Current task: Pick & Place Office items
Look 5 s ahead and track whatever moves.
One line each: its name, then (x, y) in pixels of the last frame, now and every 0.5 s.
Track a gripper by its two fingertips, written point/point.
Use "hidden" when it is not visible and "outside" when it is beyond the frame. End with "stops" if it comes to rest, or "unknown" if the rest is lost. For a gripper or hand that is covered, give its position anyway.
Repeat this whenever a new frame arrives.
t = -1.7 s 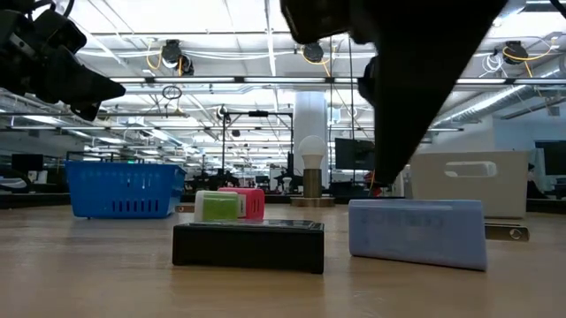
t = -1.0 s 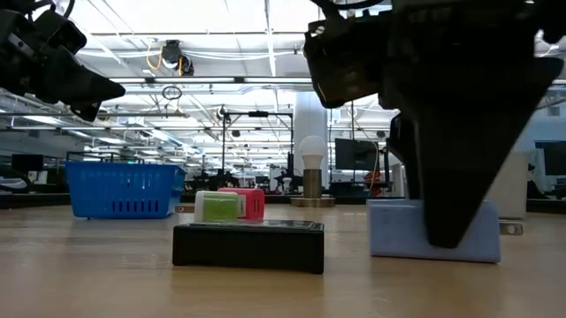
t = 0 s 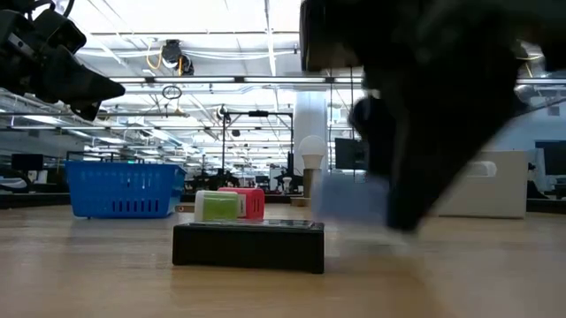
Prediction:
lavender wall charger: (363, 201) (395, 64) (446, 22) (455, 37) (432, 11) hidden hidden hidden hidden hidden hidden
robot's right gripper: (419, 190)/(397, 187) outside/(386, 27) (452, 9)/(433, 31) (463, 48)/(445, 63) (440, 5)/(429, 22) (412, 45)/(414, 51) (446, 132)/(448, 127) (464, 165)/(462, 156) (467, 176)/(462, 165) (460, 145)/(460, 139) (423, 61)/(421, 71)

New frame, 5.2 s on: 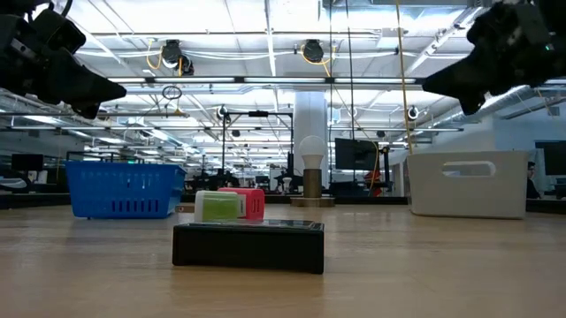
robot's left gripper: (124, 92)/(123, 90) (132, 80)/(131, 79) (135, 82)/(134, 80) (134, 79)/(133, 78) (131, 97)/(130, 96) (131, 99)/(130, 97) (136, 97)/(135, 96) (175, 92)/(174, 92) (249, 124)/(243, 120) (262, 170)/(242, 166) (258, 173)/(240, 172)
robot's right gripper: (431, 67)/(429, 71) (436, 44)/(435, 45) (437, 58)/(437, 58) (448, 41)/(448, 41) (441, 49)/(441, 49) (442, 65)/(442, 65) (441, 71)/(441, 71) (439, 73)/(439, 73) (439, 78)/(439, 78) stops

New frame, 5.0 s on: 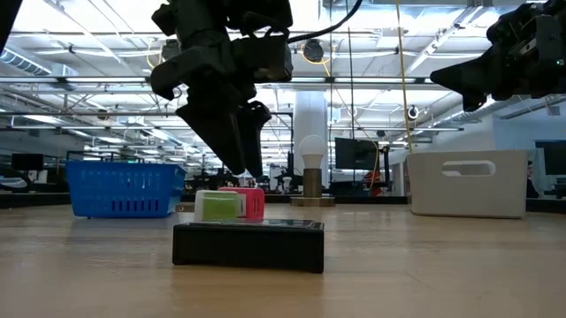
pink USB charger: (241, 204) (242, 196) (244, 189) (236, 172) (191, 118) (147, 65) (149, 31) (175, 14) hidden hidden hidden
robot's left gripper: (258, 173)/(240, 172) (257, 187)/(237, 188) (256, 215)/(237, 220) (262, 154)/(251, 153) (193, 18)/(183, 4) (151, 38)/(142, 25) (152, 50)/(145, 37) (205, 7)/outside outside outside outside
robot's right gripper: (439, 81)/(439, 81) (439, 82)/(439, 82) (439, 84)/(439, 84) (439, 86)/(439, 86) (438, 86)/(438, 86) (437, 92)/(437, 92) (435, 94)/(435, 94) (439, 38)/(439, 39) outside outside outside

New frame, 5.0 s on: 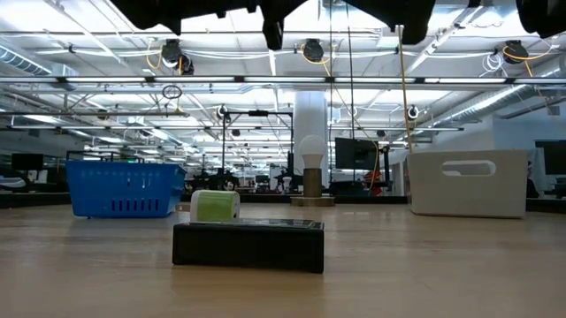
pink USB charger: hidden hidden hidden hidden (340, 0) (396, 6) (410, 11) (404, 36) (426, 111) (450, 172) (449, 178)
robot's left gripper: outside outside outside outside (318, 4)/outside (202, 5)/outside (166, 47)/(166, 46) (163, 44)/(162, 42) (162, 46)/(161, 44) (162, 46)/(161, 45) (161, 51)/(160, 50)
robot's right gripper: outside outside outside outside outside outside (431, 18)/(439, 15) (422, 7)/(411, 14) (428, 93)/(427, 97) (444, 153)/(448, 152) (441, 161)/(446, 159)

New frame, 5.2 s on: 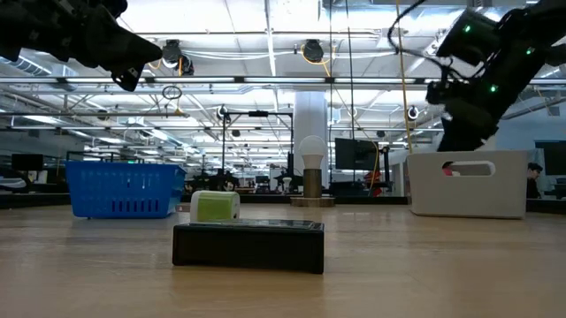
black rectangular battery: (249, 246) (249, 246) (249, 246) (249, 246) (249, 246) (249, 246) (249, 246) (249, 246) (249, 246) (273, 237) (270, 201)
robot's left gripper: (161, 52)/(160, 50) (160, 56)/(158, 55) (158, 63)/(157, 61) (161, 70)/(160, 69) (160, 80)/(160, 79) (236, 134)/(232, 130) (266, 127)/(245, 96) (242, 125)/(206, 75) (260, 214)/(234, 213) (268, 236)/(249, 240) (283, 230)/(277, 233)
robot's right gripper: (434, 149)/(440, 150) (429, 15)/(417, 32) (443, 46)/(442, 47) (443, 71)/(443, 71) (448, 73)/(447, 73) (447, 77)/(447, 78) (446, 82)/(446, 82) (438, 82)/(437, 82) (435, 83)/(435, 84) (437, 77)/(437, 77) (437, 79)/(437, 79)

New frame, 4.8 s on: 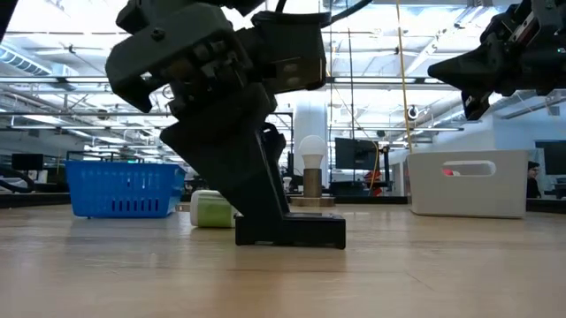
black rectangular battery: (291, 231) (239, 157) (188, 84) (145, 27) (137, 36) (133, 43) (146, 40) (145, 147) (141, 160) (136, 173) (133, 184)
robot's left gripper: (287, 228)/(276, 231) (316, 120)/(308, 105) outside (144, 29)/(136, 16) (134, 60)/(124, 50) (134, 56)/(124, 44) (144, 47)/(141, 35) (144, 146)/(143, 145) (137, 181)/(134, 183) (158, 157)/(149, 150) (161, 51)/(153, 41)
robot's right gripper: (437, 79)/(437, 79) (437, 80)/(437, 81) (444, 77)/(444, 78) (442, 70)/(442, 70) (445, 69)/(444, 70) (438, 88)/(438, 88) (438, 93)/(438, 93) (438, 98)/(438, 98) stops

